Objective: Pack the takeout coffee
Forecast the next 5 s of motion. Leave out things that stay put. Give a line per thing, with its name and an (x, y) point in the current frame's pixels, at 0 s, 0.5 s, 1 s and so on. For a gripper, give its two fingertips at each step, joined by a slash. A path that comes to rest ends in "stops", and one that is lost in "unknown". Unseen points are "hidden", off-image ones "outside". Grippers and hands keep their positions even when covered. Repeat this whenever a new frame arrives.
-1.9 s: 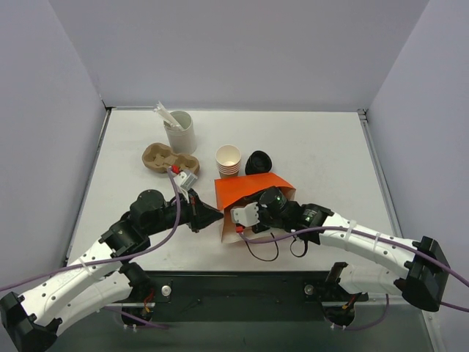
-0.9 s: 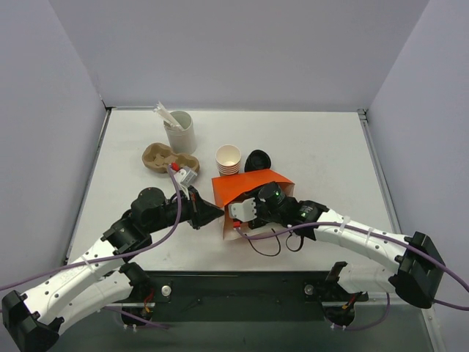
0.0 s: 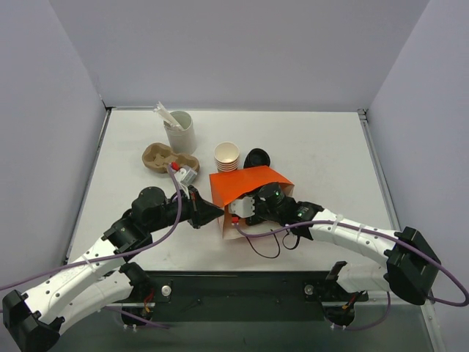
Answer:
orange paper bag: (251, 201) (251, 200) (249, 200) (252, 202) (255, 205) stops
robot's left gripper: (224, 211)/(224, 211) (223, 210)/(223, 210) (224, 210)/(224, 210) (223, 208)/(223, 208) (224, 207)/(224, 207) (224, 206)/(224, 206) (225, 205)/(225, 205) (226, 204)/(226, 204) (227, 202)/(227, 202) (227, 202)/(227, 202) (224, 193)/(227, 194)
robot's right gripper: (258, 201)/(258, 183) (258, 200)/(259, 183) (258, 200)/(258, 182) (261, 205)/(261, 183) (265, 209)/(265, 186) (267, 213)/(267, 189) (269, 215)/(269, 191) (271, 216)/(271, 192) (270, 215)/(271, 193) (265, 210)/(267, 192) (262, 201)/(266, 185)

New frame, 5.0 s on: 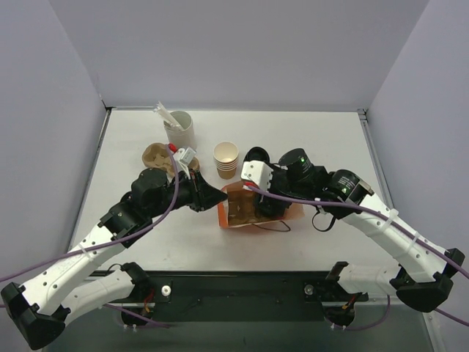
orange paper bag: (259, 205) (259, 205) (256, 208) (254, 210) (253, 209) (252, 210) (261, 222) stops
coffee cup with black lid: (271, 206) (269, 210) (266, 209) (265, 209) (265, 208) (263, 208) (270, 220) stops
brown cardboard cup carrier: (254, 208) (253, 210) (252, 213) (251, 215) (251, 217) (251, 219) (259, 228) stops
robot's left gripper: (224, 194)/(227, 195) (218, 190)/(224, 192) (215, 190)/(221, 192) (208, 182)/(218, 185) (211, 180)/(222, 184) (208, 173)/(219, 178) (180, 152)/(196, 153) (160, 142)/(175, 139) (150, 120)/(161, 117) (158, 124)/(167, 120) (158, 129)/(166, 125)
robot's right gripper: (262, 202)/(266, 185) (261, 199)/(265, 183) (257, 202)/(260, 187) (255, 206)/(258, 192) (256, 210)/(259, 195) (255, 198)/(260, 183) (274, 166)/(289, 156) (313, 185)/(330, 181) (316, 190)/(333, 185) (308, 185)/(327, 181) (308, 183)/(326, 179)

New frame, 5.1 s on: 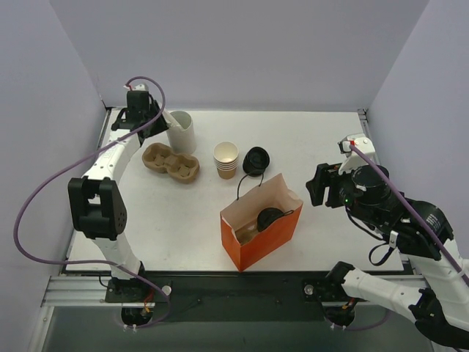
white wrapped straw: (172, 124) (172, 124) (170, 121) (168, 119) (166, 118) (170, 118) (216, 114) (244, 159) (243, 188) (247, 196) (247, 189)
robot's left gripper: (159, 129)/(167, 125) (163, 122)/(164, 122) (160, 121)/(160, 121) (154, 123)/(154, 123) (151, 119)/(151, 119) (151, 120)/(151, 120) (182, 114)/(182, 114) (206, 151)/(206, 151) (209, 179)/(209, 179) (212, 184)/(212, 184) (213, 176)/(213, 176)
robot's right gripper: (308, 183)/(326, 179) (308, 183)/(326, 179) (306, 181)/(324, 177) (306, 178)/(324, 174) (314, 181)/(332, 177) (316, 183)/(334, 180) (316, 182)/(335, 179) (324, 181)/(342, 180) stops

